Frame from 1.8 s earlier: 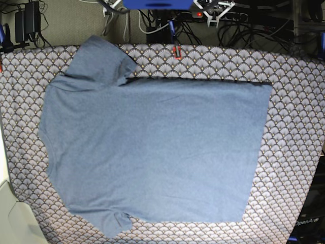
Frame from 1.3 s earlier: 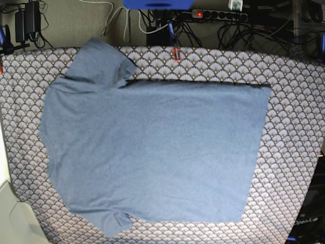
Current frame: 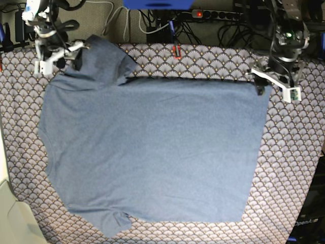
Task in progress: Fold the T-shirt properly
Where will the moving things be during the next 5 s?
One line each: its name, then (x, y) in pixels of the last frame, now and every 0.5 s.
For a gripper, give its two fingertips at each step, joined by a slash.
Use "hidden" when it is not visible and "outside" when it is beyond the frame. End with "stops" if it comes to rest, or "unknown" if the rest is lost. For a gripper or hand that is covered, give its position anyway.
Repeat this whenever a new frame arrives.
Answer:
blue T-shirt: (148, 144) (148, 144) (148, 144) (148, 144) (148, 144) (148, 144) (147, 147) (145, 160) (143, 171) (145, 173) (144, 174)
robot's left gripper: (278, 90)/(259, 93) (276, 84)/(258, 88) (271, 81)/(254, 85) (271, 87)/(254, 92) (272, 90)/(256, 96) (264, 94)/(263, 95) (266, 105)/(265, 105) (268, 136)/(268, 136) (258, 161)/(257, 162) (255, 165)/(254, 165) (256, 183)/(255, 183)
robot's right gripper: (79, 68)/(66, 66) (83, 63)/(70, 61) (92, 62)/(91, 61) (93, 61)/(92, 61) (92, 62)/(91, 62) (92, 62)/(91, 62) (84, 68)/(83, 68) (72, 120)/(70, 120) (75, 156)/(74, 157) (77, 161)/(76, 161) (76, 167)/(75, 168)

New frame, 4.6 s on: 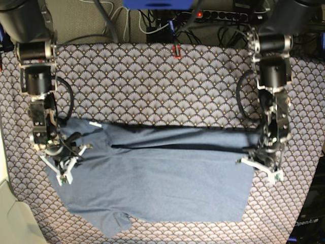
robot's left gripper: (254, 169)/(254, 169) (256, 184)/(256, 185) (259, 181)/(252, 184) (264, 164)/(248, 168) (259, 144)/(244, 149) (264, 137)/(250, 144) (263, 141)/(252, 146) (257, 142)/(256, 142) (258, 142)/(257, 142) (257, 142)/(256, 143) (258, 138)/(257, 138)
robot's right gripper: (77, 164)/(76, 164) (76, 167)/(75, 167) (81, 166)/(70, 168) (76, 152)/(62, 156) (73, 131)/(58, 135) (73, 128)/(59, 132) (73, 128)/(59, 132) (60, 130)/(45, 133) (56, 126)/(42, 128) (56, 124)/(50, 125) (55, 117)/(54, 117)

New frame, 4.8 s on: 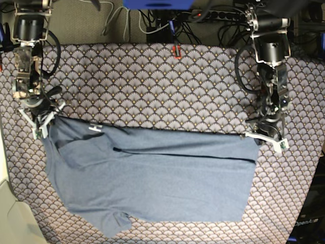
blue T-shirt: (144, 174) (148, 162) (153, 137) (153, 124) (154, 116) stops
robot's left gripper: (257, 142)/(256, 143) (266, 129)/(265, 130) (279, 106)/(278, 106) (275, 77)/(273, 77) (284, 74)/(283, 74) (291, 76)/(278, 79) (313, 96)/(294, 103) (293, 145)/(275, 155) (286, 161)/(268, 169) (286, 159)/(267, 166) (283, 158)/(266, 166)
robot's right gripper: (54, 122)/(53, 122) (55, 107)/(54, 107) (53, 81)/(52, 81) (56, 58)/(55, 59) (53, 59)/(51, 59) (56, 55)/(47, 61) (25, 95)/(11, 100) (55, 150)/(43, 155) (70, 165)/(58, 169) (85, 159)/(73, 163) (84, 160)/(82, 160)

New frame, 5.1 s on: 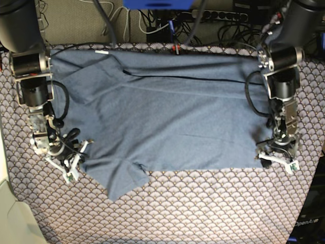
blue T-shirt: (154, 114) (154, 114) (154, 114) (156, 110) (159, 99) (156, 90) (157, 86) (158, 86) (158, 85) (157, 84) (156, 83)
robot's left gripper: (283, 159)/(265, 167) (270, 159)/(251, 165) (261, 160)/(260, 160) (272, 157)/(271, 157) (279, 137)/(278, 137) (275, 114)/(274, 114) (277, 103)/(276, 104) (284, 124)/(284, 124) (282, 116)/(281, 116) (272, 108)/(271, 108) (273, 101)/(268, 101)
robot's right gripper: (84, 160)/(82, 160) (83, 158)/(82, 159) (83, 158)/(82, 158) (80, 147)/(79, 148) (67, 121)/(66, 122) (61, 95)/(60, 96) (57, 86)/(56, 87) (58, 81)/(57, 82) (58, 72)/(57, 73) (58, 70)/(57, 70) (58, 67)/(57, 67)

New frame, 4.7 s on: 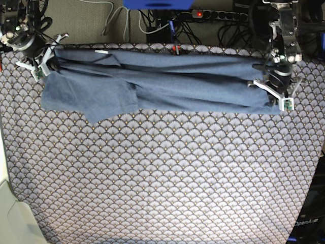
robot's left gripper: (271, 103)/(270, 103) (277, 96)/(264, 97) (277, 94)/(263, 94) (275, 90)/(262, 91) stops
robot's right gripper: (58, 67)/(57, 68) (58, 63)/(55, 65) (49, 69)/(41, 73) (59, 100)/(51, 106) (78, 115)/(71, 120) (87, 118)/(79, 123) (98, 115)/(91, 119) (104, 114)/(97, 118) (97, 113)/(96, 114) (91, 99)/(90, 101) (89, 87)/(88, 88)

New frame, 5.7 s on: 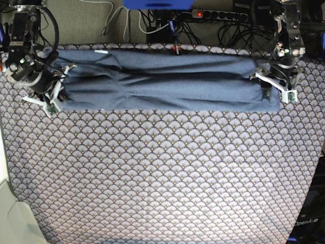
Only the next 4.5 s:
robot's left gripper: (277, 91)/(262, 93) (281, 91)/(261, 93) (265, 92)/(263, 93) (262, 95)/(260, 95) (277, 89)/(261, 91) (278, 90)/(263, 92) (278, 89)/(263, 91) (278, 90)/(263, 92) (284, 87)/(269, 89) (278, 89)/(268, 91)
robot's right gripper: (66, 97)/(65, 98) (71, 92)/(65, 96) (71, 91)/(64, 96) (71, 92)/(64, 96) (71, 92)/(64, 96) (71, 90)/(64, 94) stops

